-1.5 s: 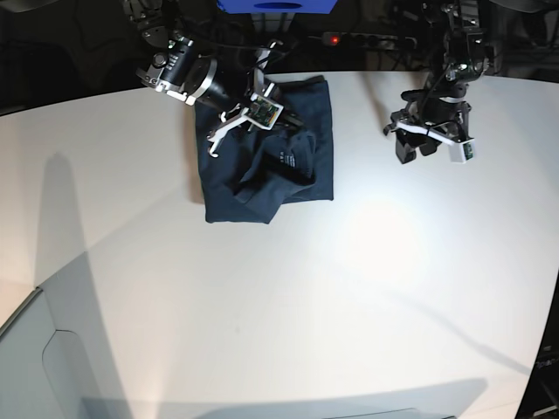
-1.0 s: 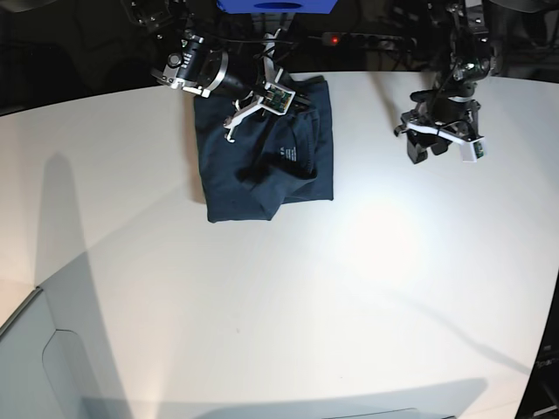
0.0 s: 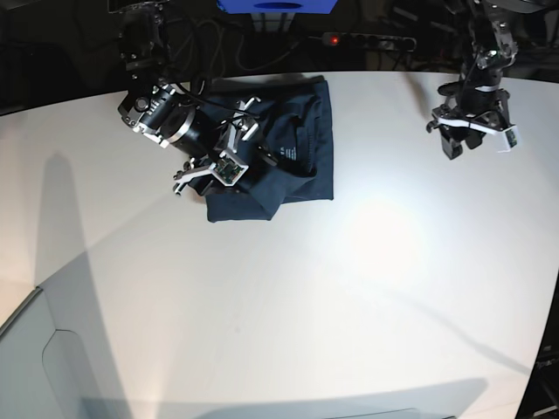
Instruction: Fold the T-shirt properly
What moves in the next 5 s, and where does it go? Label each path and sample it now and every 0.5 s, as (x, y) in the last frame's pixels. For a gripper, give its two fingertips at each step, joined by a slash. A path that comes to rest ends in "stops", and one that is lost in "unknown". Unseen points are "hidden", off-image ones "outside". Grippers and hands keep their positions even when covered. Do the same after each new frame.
robot's left gripper: (481, 148)/(464, 157) (481, 142)/(463, 152) (477, 138)/(460, 148) (477, 135)/(459, 145) (477, 139)/(459, 148) (477, 140)/(460, 150) (478, 140)/(460, 149) (484, 134)/(467, 144) (486, 133)/(469, 142) (469, 154)/(452, 163) (380, 164)/(354, 172)
robot's right gripper: (263, 174)/(239, 199) (265, 180)/(257, 189) (299, 197)/(297, 198) (318, 197)/(298, 220) (312, 156)/(287, 185) (340, 104)/(325, 137) (339, 91)/(327, 125) (327, 148)/(309, 180) (340, 133)/(323, 162) (266, 193)/(236, 220) (216, 167)/(212, 170)

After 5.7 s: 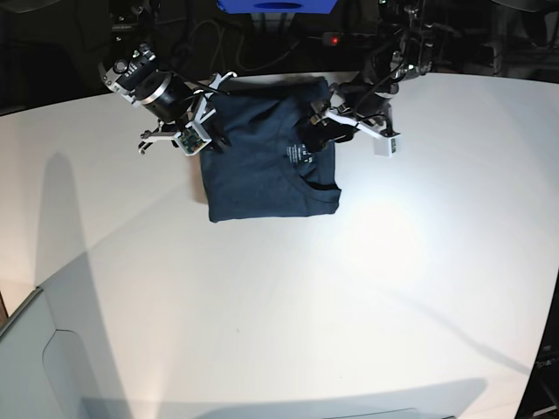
dark navy T-shirt: (266, 150) (258, 160) (249, 170) (227, 173) (208, 176) (208, 176) (208, 176) (208, 176) (209, 172) stops
robot's left gripper: (348, 143)/(324, 151) (336, 150)/(333, 151) (320, 190)/(318, 190) (257, 232)/(256, 230) (229, 238)/(228, 235) (225, 271)/(219, 248) (364, 312)/(341, 289) (492, 226)/(464, 221) (492, 221)/(464, 216) (485, 207)/(458, 202) (480, 193)/(453, 188)
robot's right gripper: (216, 155)/(212, 159) (214, 157)/(209, 160) (155, 162)/(150, 164) (122, 155)/(117, 157) (124, 148)/(119, 149) (126, 147)/(121, 148) (159, 160)/(154, 162) (233, 151)/(229, 154) (253, 117)/(249, 120) (153, 171)/(147, 173) (138, 151)/(133, 153)

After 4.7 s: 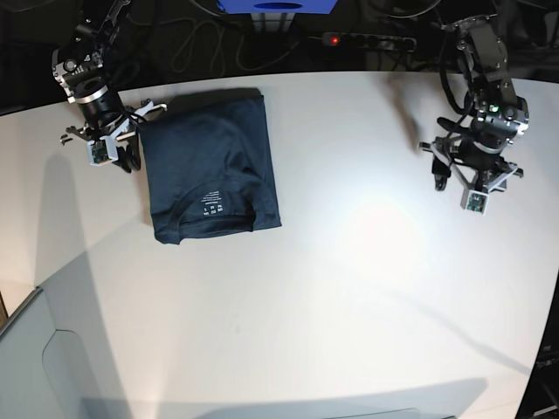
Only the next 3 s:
robot's left gripper: (479, 201)/(452, 196) (492, 188)/(465, 185) (492, 166)/(465, 164) (467, 127)/(441, 125) (471, 67)/(471, 67) (445, 14)/(445, 14) outside
robot's right gripper: (127, 174)/(122, 175) (141, 148)/(137, 149) (154, 152)/(149, 154) (164, 140)/(159, 142) (158, 77)/(154, 78) (193, 25)/(192, 25) (178, 27)/(177, 27)

